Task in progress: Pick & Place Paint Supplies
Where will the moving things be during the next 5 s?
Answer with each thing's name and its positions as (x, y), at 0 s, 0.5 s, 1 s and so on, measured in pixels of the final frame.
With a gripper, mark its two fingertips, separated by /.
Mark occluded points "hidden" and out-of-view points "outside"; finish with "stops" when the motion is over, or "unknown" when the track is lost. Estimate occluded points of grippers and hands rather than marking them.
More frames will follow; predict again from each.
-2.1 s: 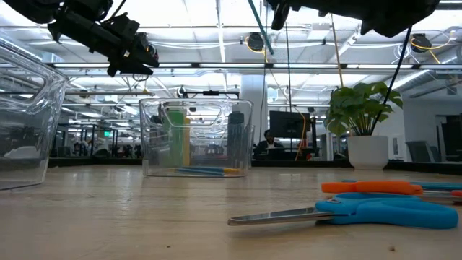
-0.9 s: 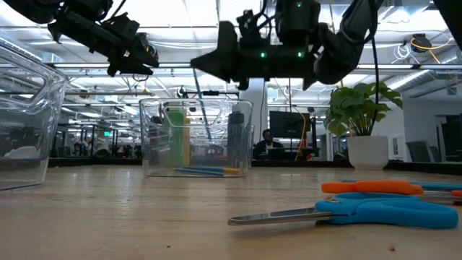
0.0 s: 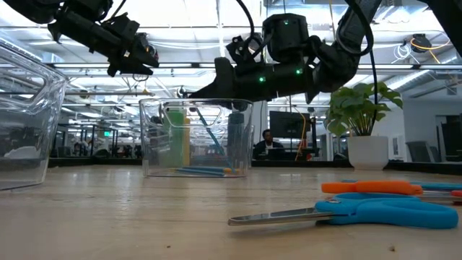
blue paintbrush: (212, 135) (213, 135) (214, 137) (212, 154) (209, 170) stops
blue paintbrush: (406, 183) (406, 183) (406, 183) (406, 183) (406, 183) (406, 183) (406, 183) (406, 183) (406, 183) (406, 183) (395, 182)
robot's right gripper: (199, 95)/(199, 95) (199, 97)/(199, 97) (199, 100)/(199, 100) (199, 100)/(200, 101) (197, 97)/(203, 101) (227, 45)/(227, 51) outside/(290, 10) (387, 86)/(363, 95) (431, 152)/(407, 153) (459, 160)/(429, 160) (424, 172)/(402, 166)

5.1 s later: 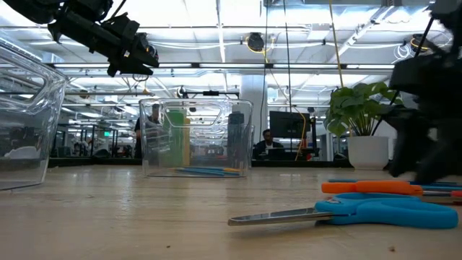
blue paintbrush: (393, 182) (344, 174) (324, 172) (321, 171) (322, 171) (324, 172) (325, 172) (325, 172) (325, 171) (325, 170) (307, 125)
robot's right gripper: (407, 168)/(388, 161) (364, 133)/(352, 130) (346, 123)/(343, 121) (331, 149)/(329, 148) (349, 166)/(346, 164) (378, 162)/(373, 160) (370, 165)/(366, 163) (366, 167)/(364, 166) (366, 167)/(366, 167) (362, 162)/(362, 162) (344, 131)/(344, 131)

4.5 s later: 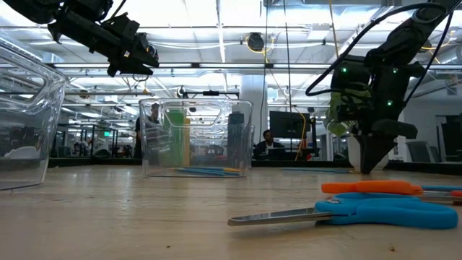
blue paintbrush: (325, 170) (307, 125) (296, 97) hidden hidden hidden hidden hidden hidden hidden hidden
robot's right gripper: (362, 162)/(362, 162) (344, 131)/(344, 131) (310, 85)/(310, 85) (308, 45)/(308, 45) (327, 7)/(327, 7) outside outside outside outside outside outside

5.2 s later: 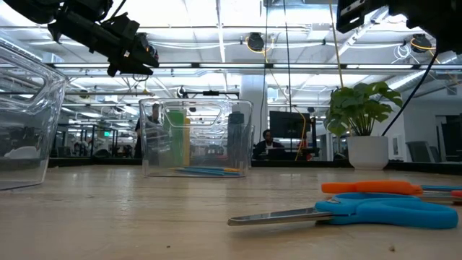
blue paintbrush: hidden hidden hidden hidden hidden hidden hidden hidden hidden (215, 47) (210, 88)
robot's right gripper: outside outside outside outside outside outside outside outside (272, 27)/(272, 27) (231, 87)/(231, 87) (239, 97)/(239, 97)

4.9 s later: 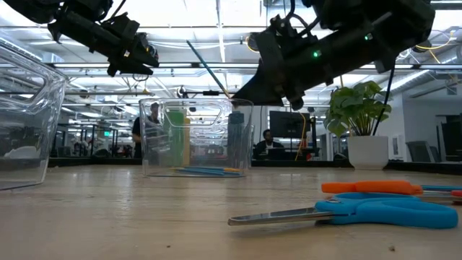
blue paintbrush: (211, 72) (206, 151) (208, 171) stops
robot's right gripper: (238, 97)/(238, 97) (239, 97)/(243, 100) (240, 70)/(247, 75) (263, 72)/(268, 78) (310, 70)/(310, 79) (320, 81)/(319, 88) (319, 83)/(316, 91) (287, 71)/(277, 86) (353, 119)/(328, 121) (403, 165)/(377, 164) (384, 189)/(373, 185)

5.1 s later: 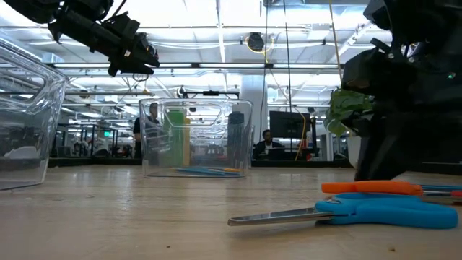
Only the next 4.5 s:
blue paintbrush with orange bristles: (427, 188) (395, 179) (383, 181) (383, 181) (380, 181) (378, 181) (378, 181) (377, 180) (376, 180) (371, 153)
robot's right gripper: (370, 184)/(362, 181) (325, 165)/(325, 165) (312, 141)/(308, 140) (394, 140)/(379, 141) (435, 177)/(422, 175) (420, 149)/(407, 150) (412, 152)/(401, 150) (431, 178)/(422, 176) (429, 178)/(429, 178) (406, 140)/(406, 140)

